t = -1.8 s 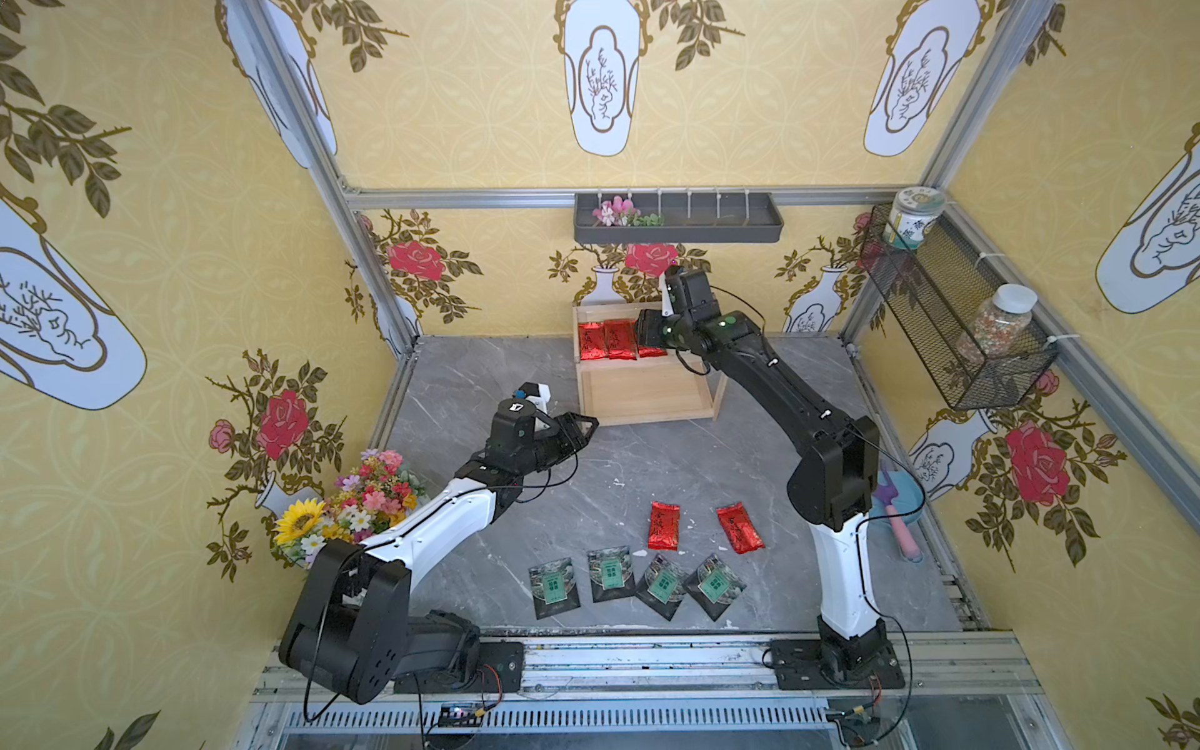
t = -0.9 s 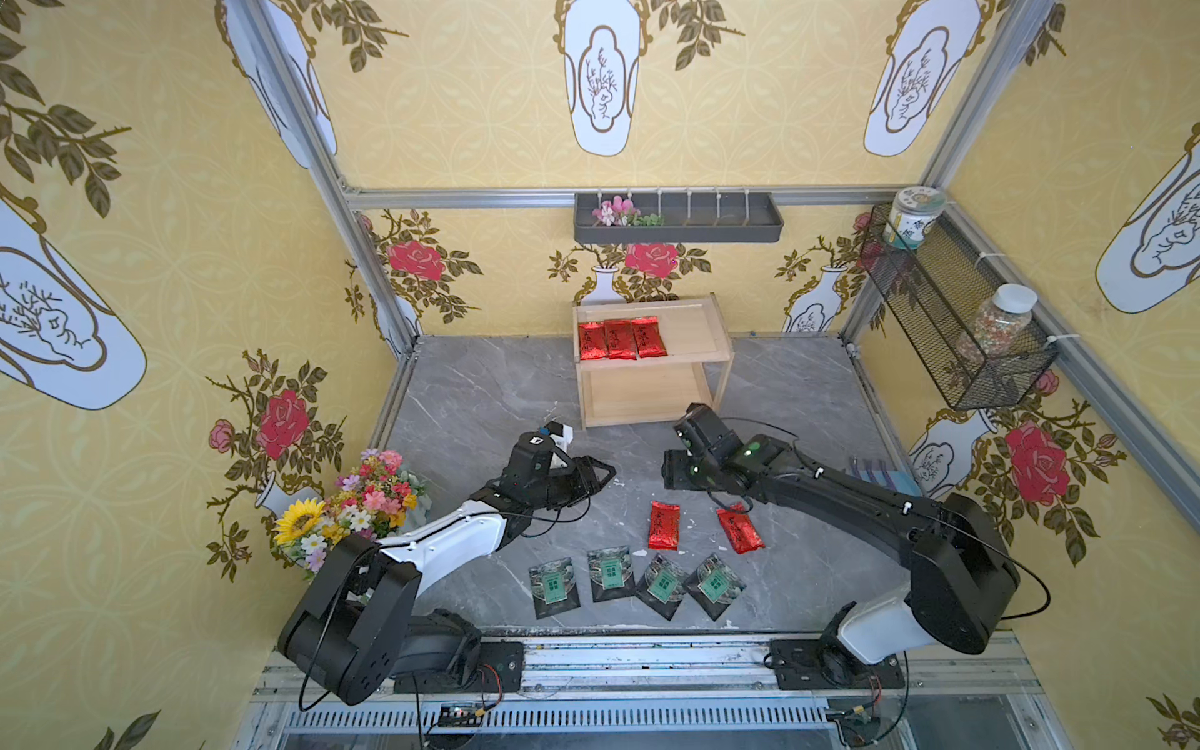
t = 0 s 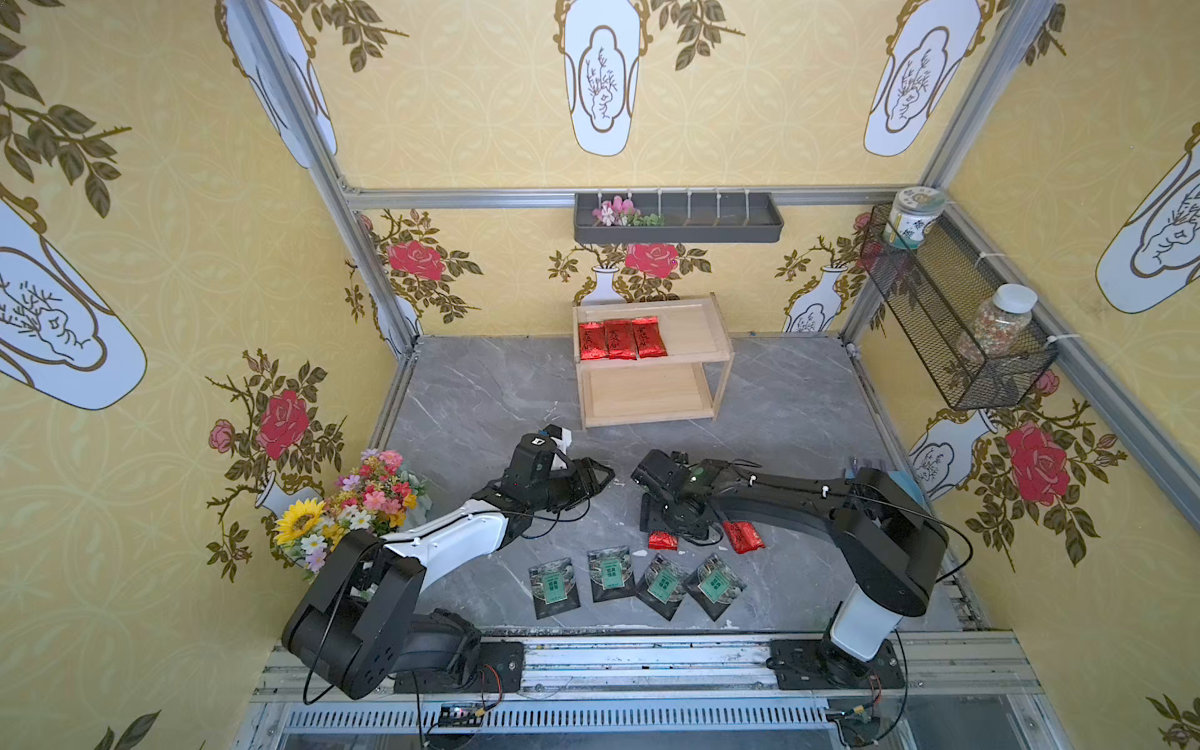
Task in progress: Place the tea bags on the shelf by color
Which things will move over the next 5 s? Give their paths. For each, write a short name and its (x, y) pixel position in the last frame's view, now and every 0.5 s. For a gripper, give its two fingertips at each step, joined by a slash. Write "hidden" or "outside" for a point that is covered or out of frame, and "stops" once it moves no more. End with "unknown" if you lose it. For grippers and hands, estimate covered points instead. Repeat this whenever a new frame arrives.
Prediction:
red tea bag: (664, 525) (664, 525) (664, 525) (669, 517) (673, 505) (676, 487) (681, 426) (685, 365) (676, 324) stops
robot's left gripper: (593, 481)/(612, 474) (592, 482)/(611, 475) (591, 483)/(610, 475) (589, 476)/(607, 469) (585, 470)/(604, 462) (581, 464)/(599, 456) (572, 450)/(591, 441) (577, 440)/(595, 431) stops
robot's right gripper: (647, 523)/(683, 527) (646, 525)/(678, 528) (649, 523)/(676, 525) (653, 513)/(681, 515) (659, 503)/(686, 504) (658, 498)/(685, 499) (669, 457)/(696, 460) (674, 361)/(699, 363) (662, 318)/(686, 318) stops

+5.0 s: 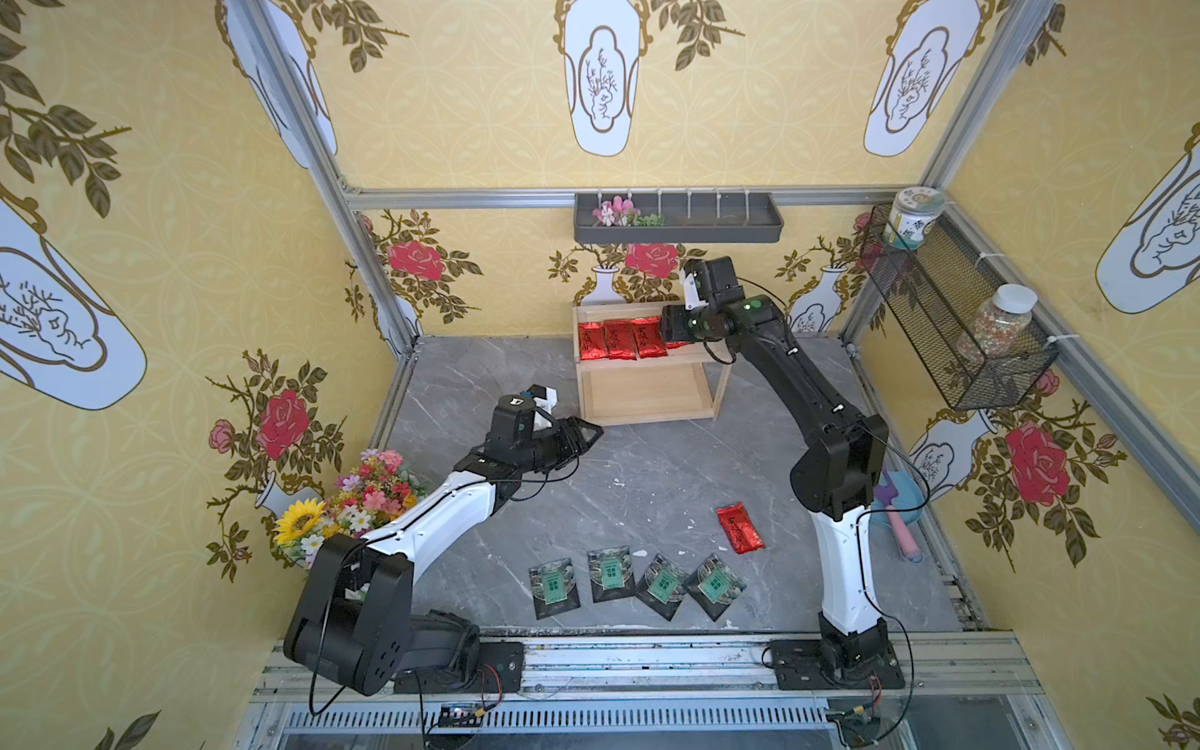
red tea bag: (739, 527) (739, 527) (739, 527) (739, 527) (739, 527) (739, 527) (739, 525) (733, 504) (720, 397) (706, 396) (692, 426)
robot's left gripper: (583, 439)/(600, 431) (579, 440)/(597, 432) (582, 459)/(600, 452) (595, 479)/(613, 473) (606, 481)/(623, 477) (608, 479)/(625, 474) (608, 478)/(625, 474) (610, 470)/(626, 466) (613, 454)/(629, 450) (612, 445)/(628, 440) (616, 464)/(633, 459)
robot's right gripper: (659, 326)/(687, 325) (667, 321)/(698, 319) (678, 389)/(713, 382) (700, 484)/(735, 479) (710, 517)/(752, 516) (716, 530)/(752, 530) (720, 528)/(748, 528) (716, 505)/(743, 506) (707, 395)/(734, 395) (695, 326)/(721, 325) (716, 428)/(741, 430)

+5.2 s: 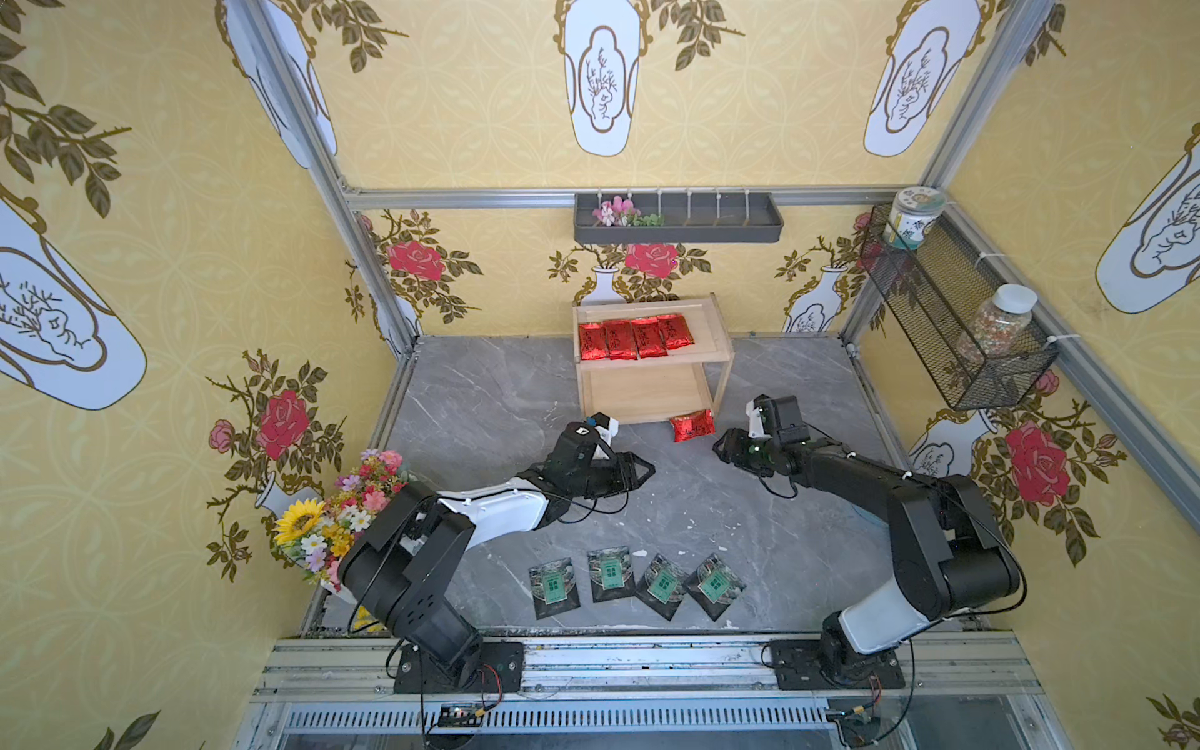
red tea bag: (692, 426) (692, 426) (693, 426) (694, 426) (696, 427) (691, 446) (685, 468) (686, 473) (686, 474) (686, 447) (686, 389)
robot's left gripper: (634, 472)/(652, 469) (657, 446)/(673, 446) (665, 432)/(680, 431) (669, 436)/(681, 435) (679, 435)/(683, 435) (674, 448)/(675, 448) (662, 476)/(663, 476) (663, 477)/(664, 477) (663, 478)/(663, 478) (656, 460)/(667, 463) (605, 412)/(629, 413)
robot's right gripper: (714, 447)/(734, 454) (714, 426)/(726, 436) (718, 427)/(727, 437) (719, 427)/(728, 437) (724, 426)/(733, 436) (721, 435)/(732, 444) (689, 462)/(699, 467) (698, 465)/(706, 470) (701, 467)/(705, 469) (707, 460)/(708, 461) (700, 386)/(700, 387)

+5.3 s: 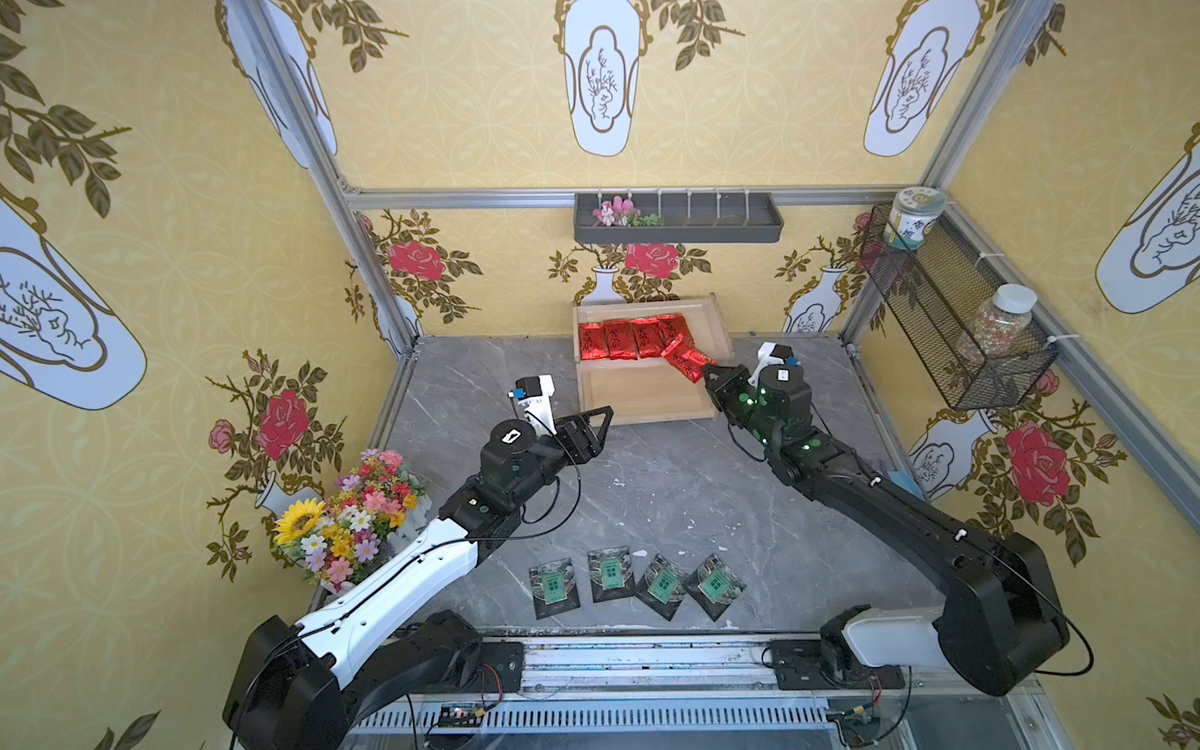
red tea bag: (686, 358) (699, 331) stops
green tea bag: (611, 574) (611, 574) (611, 574) (611, 574) (611, 574) (611, 574) (611, 574) (611, 570) (606, 530) stops
robot's left gripper: (585, 413)/(609, 410) (577, 416)/(601, 412) (577, 418)/(602, 415) (578, 419)/(603, 416) (577, 419)/(603, 416) (567, 442)/(593, 437) (570, 485)/(594, 476) (571, 497)/(595, 487) (570, 499)/(592, 490) (604, 495)/(618, 489) (597, 511)/(612, 506)
robot's right gripper: (703, 367)/(703, 368) (717, 338)/(717, 338) (716, 330)/(717, 331) (712, 329)/(712, 336) (713, 325)/(717, 346) (680, 391)/(699, 401) (598, 590)/(618, 557) (610, 599)/(631, 563) (606, 548)/(628, 523) (624, 519)/(637, 519) (622, 515)/(632, 517)

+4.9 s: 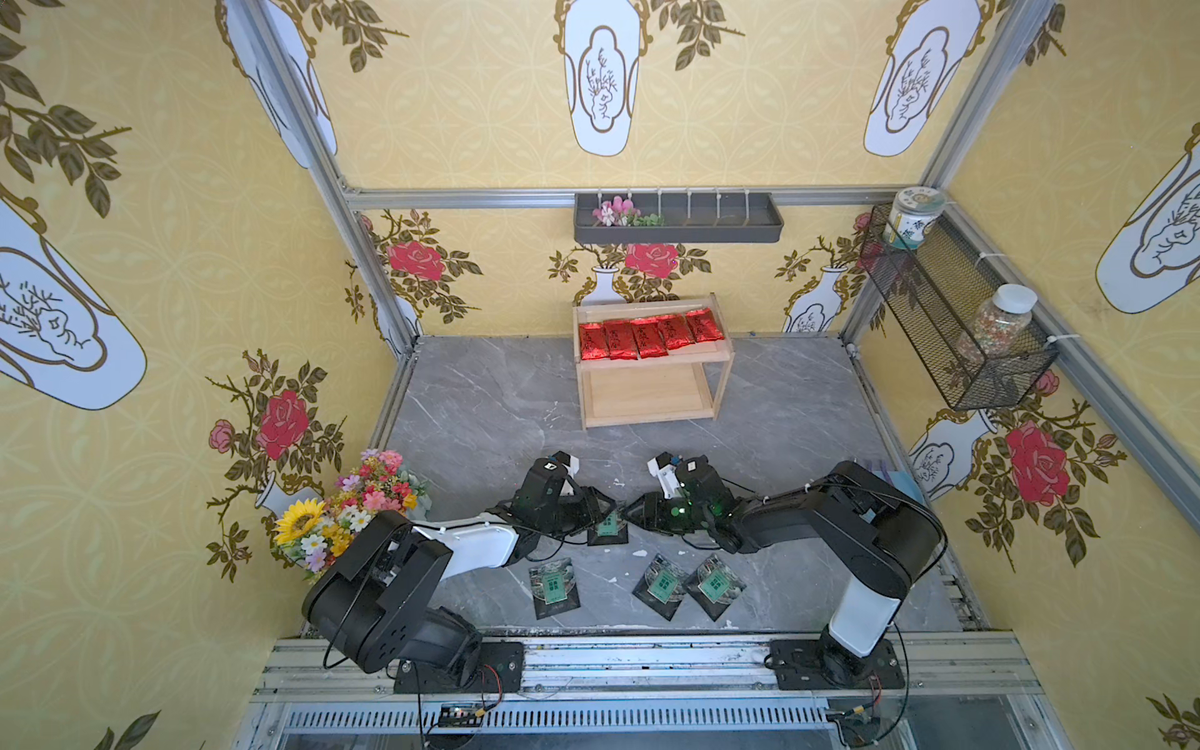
green tea bag: (607, 523) (610, 516) (615, 500) (612, 494) (612, 492) (608, 480) (609, 459) (606, 457) (609, 452) (608, 419) (612, 398)
robot's left gripper: (598, 509)/(613, 504) (595, 516)/(610, 511) (592, 496)/(610, 489) (602, 487)/(609, 481) (605, 481)/(606, 480) (599, 476)/(600, 475) (600, 456)/(600, 455) (598, 453)/(598, 452) (580, 452)/(583, 446) (550, 444)/(564, 436) (543, 454)/(559, 445)
robot's right gripper: (622, 515)/(633, 518) (614, 513)/(620, 516) (623, 499)/(624, 500) (614, 477)/(614, 477) (617, 479)/(618, 479) (623, 475)/(630, 484) (618, 464)/(618, 479) (613, 461)/(612, 468) (616, 455)/(616, 456) (615, 424)/(615, 425) (612, 399)/(612, 400)

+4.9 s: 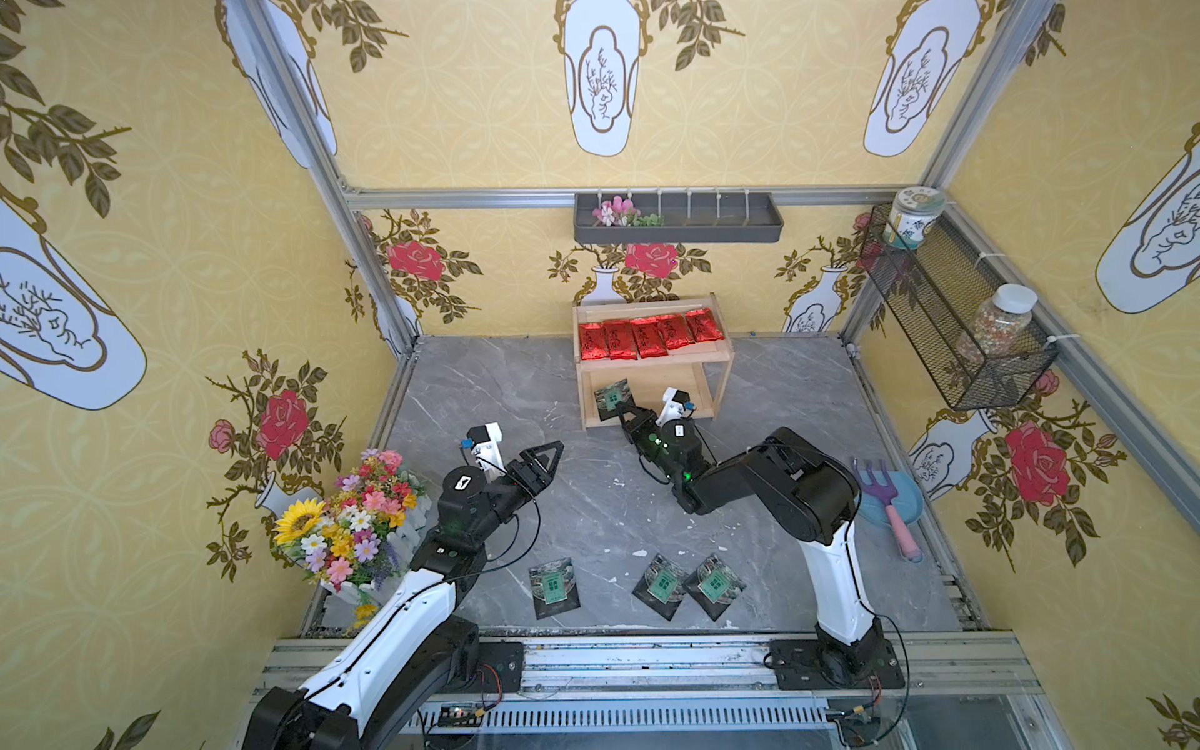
green tea bag: (553, 587) (553, 587) (553, 587) (553, 587) (553, 587) (553, 587) (553, 587) (553, 587) (556, 578) (572, 536) (575, 532)
robot's left gripper: (544, 454)/(560, 445) (541, 454)/(558, 444) (540, 455)/(557, 445) (538, 457)/(555, 446) (536, 457)/(553, 446) (534, 456)/(550, 445) (531, 456)/(548, 445) (517, 479)/(536, 461) (513, 491)/(532, 472) (523, 502)/(541, 484) (549, 514)/(565, 500)
robot's right gripper: (618, 405)/(618, 405) (606, 400)/(606, 400) (601, 401)/(602, 403) (598, 401)/(602, 408) (598, 407)/(604, 416) (598, 408)/(605, 418) (595, 419)/(603, 428) (538, 564)/(557, 540) (546, 600)/(560, 572) (562, 547)/(578, 525) (589, 519)/(604, 514)

